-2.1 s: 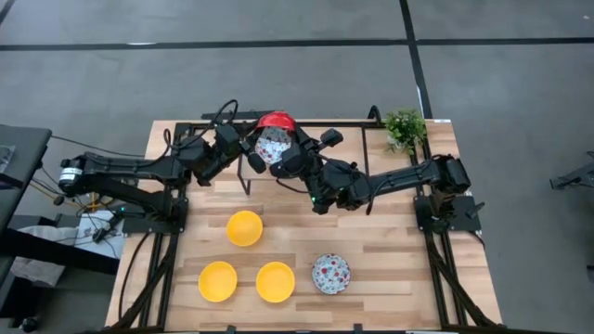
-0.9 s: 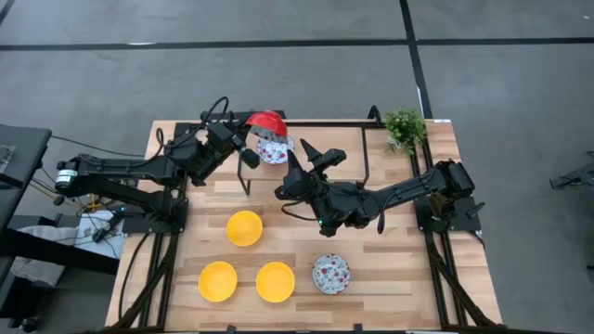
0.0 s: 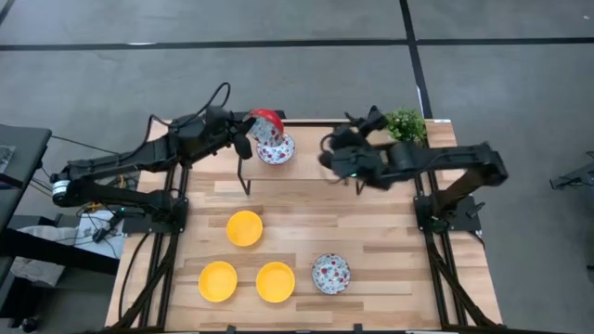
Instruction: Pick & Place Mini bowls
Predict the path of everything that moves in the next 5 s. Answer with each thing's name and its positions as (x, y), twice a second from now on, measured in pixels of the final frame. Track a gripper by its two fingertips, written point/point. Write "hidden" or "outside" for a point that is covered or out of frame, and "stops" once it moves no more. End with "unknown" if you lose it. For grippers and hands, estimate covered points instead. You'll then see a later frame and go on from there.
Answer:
red floral bowl: (265, 127) (268, 132) (272, 136) (275, 140) (274, 141) (265, 122) (269, 129) (273, 137) (275, 141) stops
robot's left gripper: (255, 117)/(256, 118) (272, 124)/(272, 124) (265, 129)/(265, 130) (270, 143)/(270, 143) (264, 142)/(264, 142) (256, 123)/(257, 123) (262, 136)/(262, 137) stops
robot's right gripper: (335, 122)/(345, 113) (350, 147)/(354, 137) (365, 163)/(367, 154) (366, 176)/(366, 167) stops

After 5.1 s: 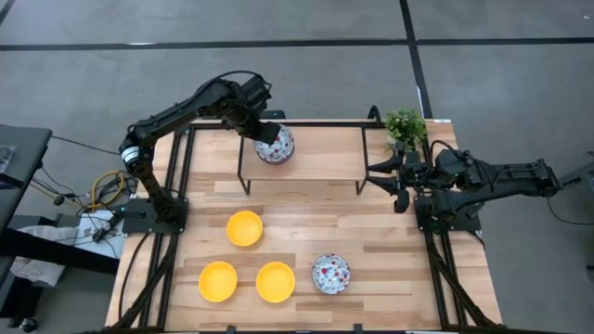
robot's left gripper: (261, 139)/(262, 139) (260, 141)/(261, 141) (261, 142)/(262, 142) (260, 141)/(264, 142) (259, 136)/(264, 138) (258, 125)/(262, 127) (264, 131)/(264, 131) (255, 171)/(255, 171) (240, 194)/(240, 194) (219, 188)/(219, 188) (211, 185)/(211, 185)
robot's right gripper: (365, 177)/(365, 169) (365, 177)/(365, 169) (365, 177)/(365, 169) (365, 177)/(365, 169) (365, 177)/(365, 169) (365, 177)/(365, 169) (365, 177)/(365, 169) (365, 178)/(365, 170) (365, 177)/(365, 169) (362, 198)/(360, 190) (346, 222)/(346, 216)

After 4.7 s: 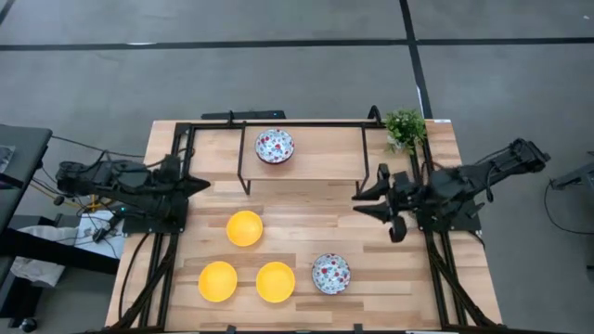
red floral bowl: (331, 274) (331, 274) (331, 274) (331, 274) (331, 274) (332, 273) (332, 273) (333, 275) (326, 261) (313, 235) (302, 192)
robot's left gripper: (212, 184)/(212, 185) (211, 185)/(211, 185) (211, 185)/(211, 185) (211, 184)/(211, 186) (211, 183)/(211, 187) (213, 184)/(213, 188) (218, 187)/(219, 191) (218, 187)/(219, 191) (219, 187)/(219, 192) (223, 185)/(223, 190) (241, 183)/(241, 191)
robot's right gripper: (353, 209)/(352, 201) (347, 236)/(349, 230) (354, 249)/(357, 244) (344, 265)/(352, 254) (344, 267)/(351, 255) (343, 264)/(349, 252) (340, 267)/(345, 257) (341, 262)/(341, 262) (337, 257)/(337, 257) (322, 227)/(322, 227) (314, 174)/(314, 174)

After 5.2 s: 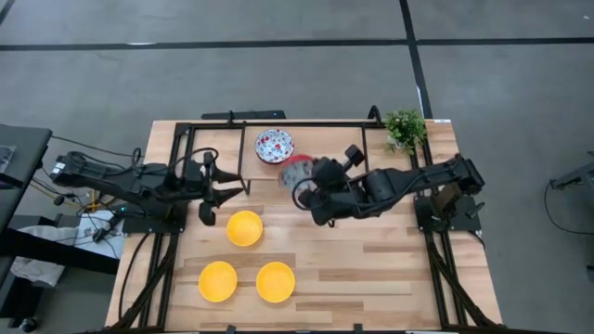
red floral bowl: (300, 173) (291, 141) (282, 141) (273, 142) (264, 142) (258, 139) (256, 139) (254, 141) (252, 138) (250, 135) (255, 133)
robot's left gripper: (244, 177)/(244, 188) (250, 162)/(254, 176) (252, 148)/(257, 161) (250, 141)/(256, 152) (249, 140)/(253, 146) (246, 136)/(248, 138) (246, 137)/(246, 137) (247, 138)/(247, 138) (241, 131)/(241, 131) (235, 127)/(236, 128) (238, 126)/(238, 127)
robot's right gripper: (315, 159)/(315, 159) (310, 131)/(310, 131) (297, 129)/(297, 129) (287, 133)/(287, 133) (280, 137)/(280, 137) (275, 140)/(275, 139) (267, 147)/(271, 144) (264, 151)/(273, 142) (266, 154)/(280, 140) (308, 152)/(318, 139) (359, 147)/(365, 138)

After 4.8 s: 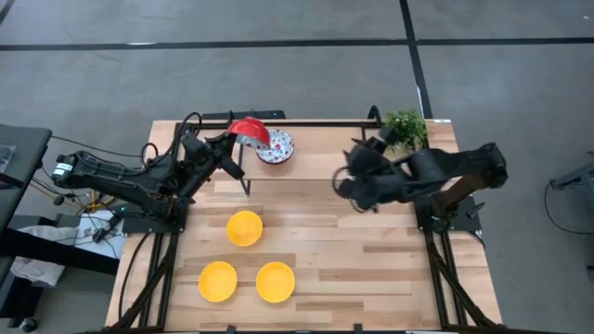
red floral bowl: (249, 134) (267, 132) (274, 131) (273, 130) (270, 130) (271, 133) (271, 133) (270, 135) (266, 108) (272, 126) (275, 138)
robot's left gripper: (236, 128)/(237, 129) (253, 125)/(253, 125) (270, 129)/(271, 130) (264, 127)/(265, 127) (264, 134)/(265, 134) (259, 137)/(259, 137) (260, 137)/(260, 137) (258, 141)/(258, 140) (256, 116)/(256, 115) (261, 132)/(261, 132) (260, 141)/(260, 141)
robot's right gripper: (345, 150)/(353, 140) (368, 160)/(372, 153) (360, 193)/(362, 186) (369, 201)/(369, 194) (392, 196)/(390, 189) (398, 184)/(397, 178) (405, 184)/(403, 178) stops

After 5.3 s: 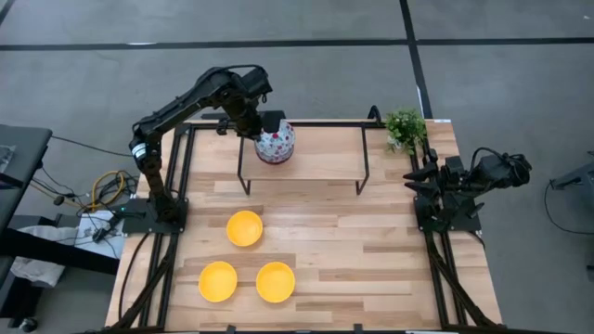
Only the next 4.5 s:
robot's left gripper: (259, 141)/(259, 141) (258, 144)/(258, 144) (259, 143)/(260, 143) (259, 144)/(260, 144) (257, 150)/(260, 151) (254, 144)/(259, 144) (268, 139)/(271, 140) (271, 138)/(272, 138) stops

